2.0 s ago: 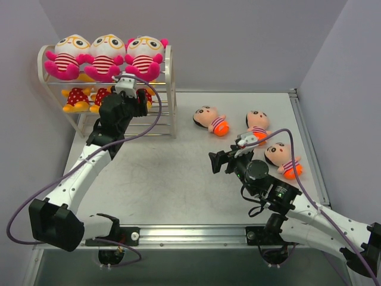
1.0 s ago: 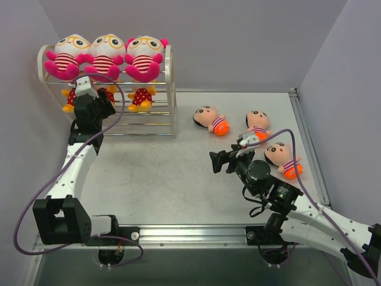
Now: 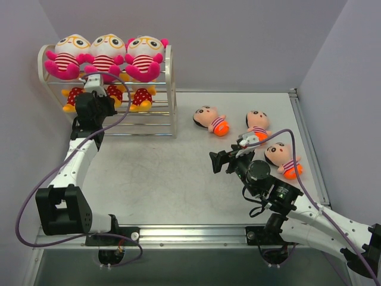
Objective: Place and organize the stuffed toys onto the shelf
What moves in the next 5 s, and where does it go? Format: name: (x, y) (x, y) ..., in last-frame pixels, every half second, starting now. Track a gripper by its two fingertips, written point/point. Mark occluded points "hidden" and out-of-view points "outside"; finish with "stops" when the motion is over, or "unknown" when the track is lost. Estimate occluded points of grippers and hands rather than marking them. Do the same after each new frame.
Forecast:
robot's left gripper: (113, 99)/(113, 99) (113, 103)/(113, 103) (105, 102)/(116, 100) (90, 103)/(104, 99) (75, 110)/(90, 104) (76, 111)/(88, 106) (78, 109)/(89, 104) (75, 106)/(86, 101) (82, 105)/(82, 105) (84, 102)/(84, 102) (85, 101)/(85, 101)

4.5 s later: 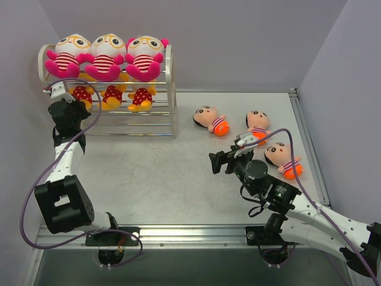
boy doll in orange shorts: (211, 120) (211, 120) (211, 120) (211, 120) (211, 120) (211, 120) (211, 120) (211, 120) (209, 121) (204, 126) (201, 146)
robot's left gripper: (83, 103)/(83, 103) (86, 101)/(86, 101) (79, 102)/(87, 99) (75, 104)/(88, 98) (89, 108)/(102, 102) (97, 123)/(117, 118) (95, 144)/(117, 142) (77, 155)/(101, 148) (76, 156)/(99, 148) (90, 152)/(113, 149) (101, 149)/(123, 149)
robot's right gripper: (210, 153)/(231, 146) (210, 153)/(231, 146) (210, 153)/(231, 146) (210, 153)/(231, 146) (211, 154)/(232, 146) (212, 148)/(234, 144) (226, 132)/(244, 136) (217, 111)/(234, 113) (206, 119)/(221, 115) (200, 124)/(202, 123) (200, 145)/(202, 144)

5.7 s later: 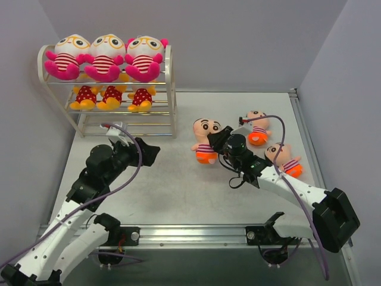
boy doll in orange shorts: (206, 139) (204, 138) (203, 138) (202, 139) (188, 139) (156, 139) (125, 140) (104, 135) (101, 131) (97, 124) (97, 122)
robot's left gripper: (141, 145)/(159, 147) (177, 153)/(195, 159) (189, 152)/(207, 158) (197, 155)/(201, 157) (188, 157)/(188, 157) (154, 151)/(154, 151) (129, 152)/(129, 152) (103, 146)/(103, 146) (100, 143)/(100, 143) (95, 135)/(95, 135) (95, 133)/(95, 133)
robot's right gripper: (209, 136)/(211, 137) (207, 135)/(209, 136) (207, 136)/(209, 138) (206, 137)/(208, 139) (199, 135)/(211, 143) (201, 134)/(219, 143) (216, 133)/(235, 139) (228, 132)/(247, 138) (229, 133)/(249, 139) (227, 134)/(247, 140) (225, 134)/(246, 140)

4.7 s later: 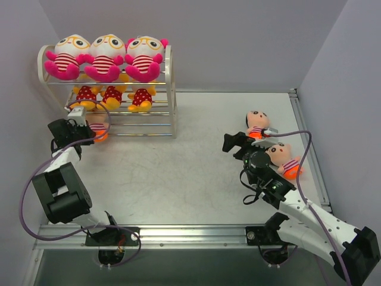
robot's left gripper: (94, 133)/(94, 133) (94, 132)/(95, 132) (90, 131)/(98, 131) (82, 132)/(98, 130) (78, 144)/(92, 134) (88, 151)/(95, 137) (94, 145)/(100, 134) (96, 137)/(96, 134) (95, 129)/(95, 129) (95, 128)/(95, 128) (93, 131)/(95, 128)

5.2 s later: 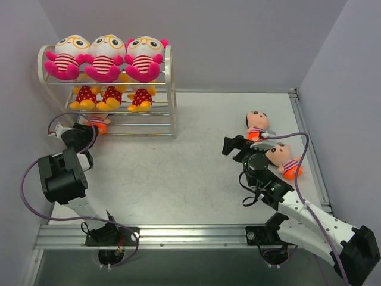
boy doll in orange shorts: (258, 127) (258, 127) (258, 127) (258, 127) (254, 128) (247, 131) (222, 138) (196, 145) (193, 144) (193, 141) (187, 142)
robot's left gripper: (92, 134)/(96, 126) (85, 137)/(91, 125) (75, 144)/(88, 130) (102, 144)/(123, 141) (106, 143)/(129, 143) (113, 143)/(135, 145) (127, 143)/(147, 147) (158, 158)/(175, 159) (170, 162)/(188, 161) (181, 160)/(195, 159) (186, 157)/(187, 157)
robot's right gripper: (226, 137)/(246, 142) (224, 138)/(245, 143) (226, 126)/(248, 132) (258, 114)/(277, 125) (261, 110)/(276, 117) (248, 119)/(256, 122) (228, 132)/(230, 133) (202, 136)/(204, 137) (201, 132)/(202, 134) stops

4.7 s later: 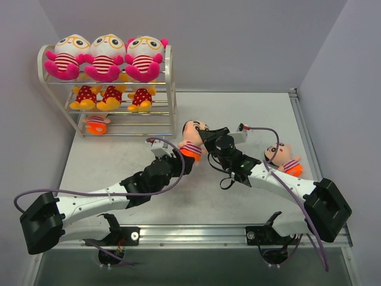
boy doll in orange shorts: (193, 141) (182, 143) (157, 146) (136, 147) (126, 140) (122, 130) (123, 124) (123, 122) (123, 119) stops
robot's left gripper: (183, 159)/(194, 158) (180, 158)/(180, 158) (157, 162)/(157, 162) (135, 162)/(135, 162) (127, 152)/(127, 152) (122, 143)/(122, 143) (122, 136)/(122, 136) (122, 134)/(122, 134) (121, 130)/(121, 130) stops
robot's right gripper: (200, 132)/(201, 134) (195, 132)/(201, 140) (196, 132)/(209, 144) (207, 129)/(224, 138) (219, 130)/(237, 138) (228, 130)/(247, 137) stops

